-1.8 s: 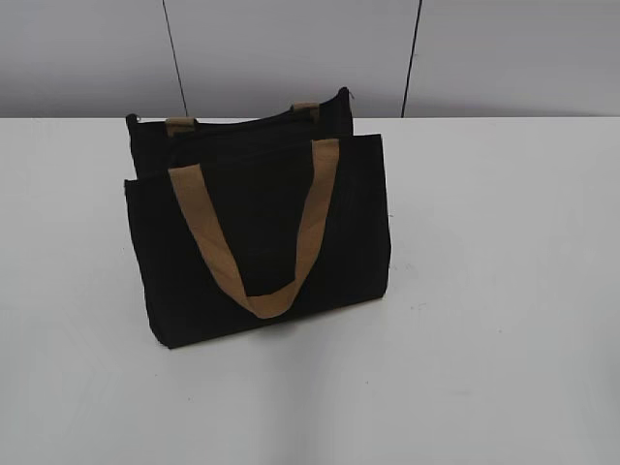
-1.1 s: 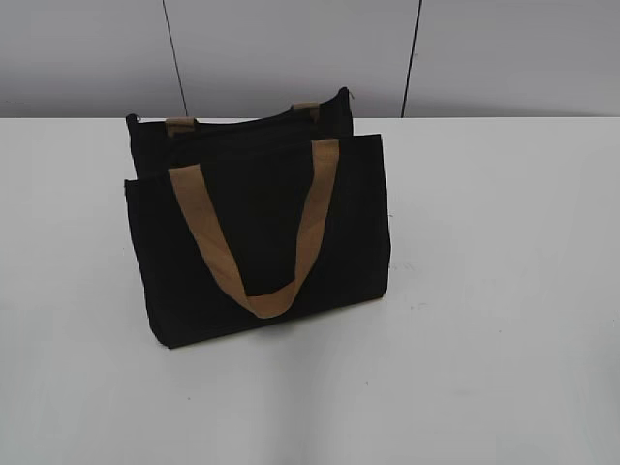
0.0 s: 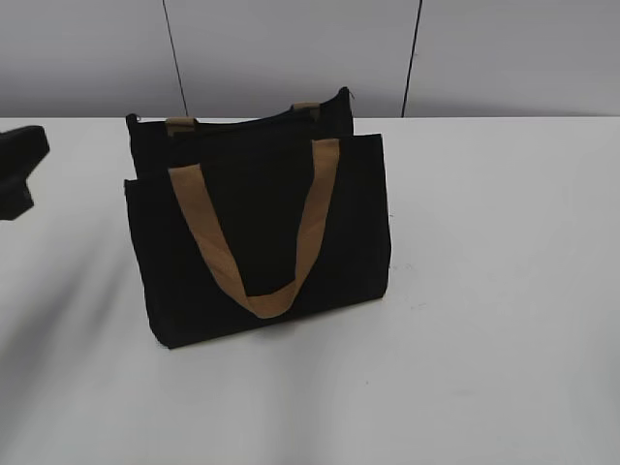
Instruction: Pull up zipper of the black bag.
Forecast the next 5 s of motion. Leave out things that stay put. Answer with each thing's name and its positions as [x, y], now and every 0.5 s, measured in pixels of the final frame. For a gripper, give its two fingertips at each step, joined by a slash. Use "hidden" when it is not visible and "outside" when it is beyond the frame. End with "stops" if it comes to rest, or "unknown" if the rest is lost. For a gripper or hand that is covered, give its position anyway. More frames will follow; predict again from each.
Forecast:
metal zipper pull with ring: hidden hidden hidden hidden hidden hidden hidden hidden [126, 156] [129, 153] [146, 147]
robot's left gripper: outside/[38, 138] [72, 215]/[106, 219] [115, 266]/[144, 275] [135, 244]/[164, 253] [152, 230]/[180, 239] [154, 251]/[179, 260] [163, 249]/[180, 255] [157, 255]/[159, 256] [77, 159]/[79, 159] [58, 114]/[61, 115] [103, 88]/[106, 89]

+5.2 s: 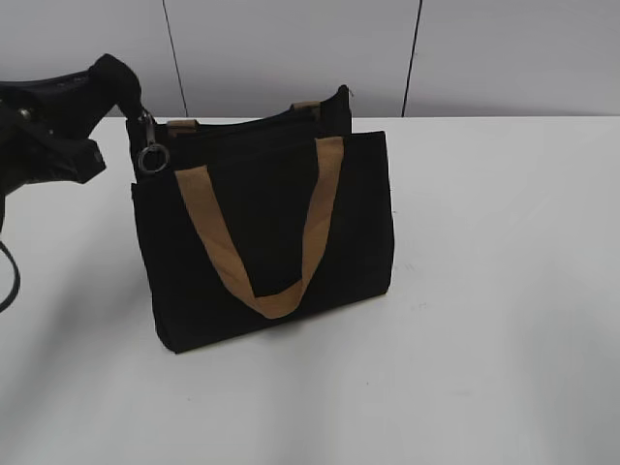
metal zipper pull with ring: [151, 145] [155, 143] [155, 143] [154, 142] [153, 140] [149, 152] [150, 155] [149, 154] [163, 151] [182, 148] [288, 117]
robot's left gripper: [106, 84]/[109, 84] [96, 79]/[99, 79] [96, 83]/[99, 83] [96, 82]/[99, 83] [97, 83]/[99, 83] [98, 86]/[100, 87] [70, 132]/[73, 133] [74, 183]/[76, 184] [58, 209]/[60, 210] [32, 211]/[35, 211] [32, 211]/[35, 211]
robot's right gripper: outside [454, 295]/[467, 263] [260, 171]/[277, 147] [150, 165]/[168, 141] [142, 161]/[162, 143] [162, 159]/[162, 159] [167, 159]/[167, 159] [165, 139]/[165, 139] [170, 137]/[170, 137] [202, 126]/[202, 126] [306, 103]/[306, 103]

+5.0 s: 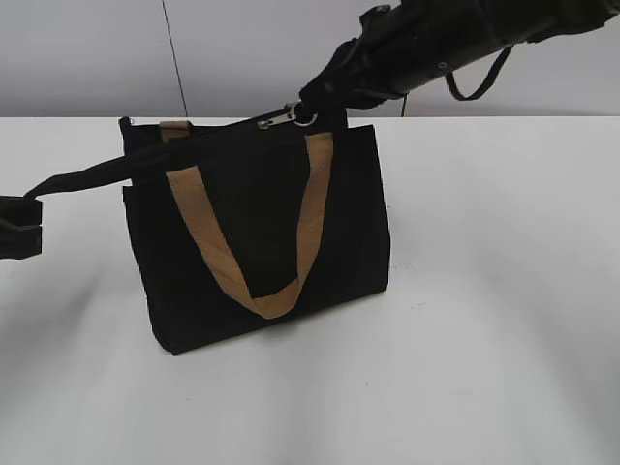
metal zipper pull with ring: [288, 117] [327, 110] [320, 124] stops
robot's left gripper: [32, 211]/[35, 211] [32, 211]/[35, 212] [15, 227]/[59, 228] outside/[5, 260] outside outside stops
robot's right gripper: [306, 103]/[306, 103] [351, 94]/[351, 94] [369, 114]/[387, 107] [439, 167]/[461, 155] [599, 231]/outside outside outside stops

